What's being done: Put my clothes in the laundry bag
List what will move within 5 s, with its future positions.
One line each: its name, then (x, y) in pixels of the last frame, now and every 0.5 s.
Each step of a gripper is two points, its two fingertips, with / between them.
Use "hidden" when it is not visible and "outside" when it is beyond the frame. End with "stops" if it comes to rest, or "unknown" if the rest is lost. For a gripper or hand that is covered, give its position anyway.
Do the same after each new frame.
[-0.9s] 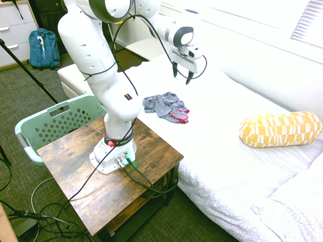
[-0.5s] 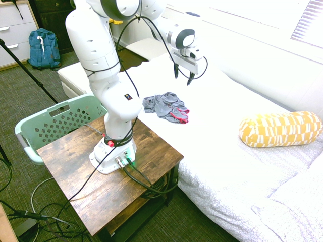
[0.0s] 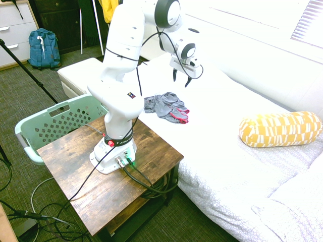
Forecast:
gray garment with red trim: (167, 107) (167, 107) (165, 108) (165, 108) (165, 107) (165, 106) (161, 94) (141, 83) (90, 98) (78, 111) hidden
robot gripper: (174, 82)/(185, 87) (170, 97)/(180, 103) (164, 106)/(173, 112) (164, 105)/(172, 111) (166, 108)/(168, 109) (166, 102)/(168, 104) (161, 75)/(164, 76) (137, 62)/(140, 62) (82, 77)/(86, 77) (68, 93)/(75, 93) (80, 92)/(89, 93)

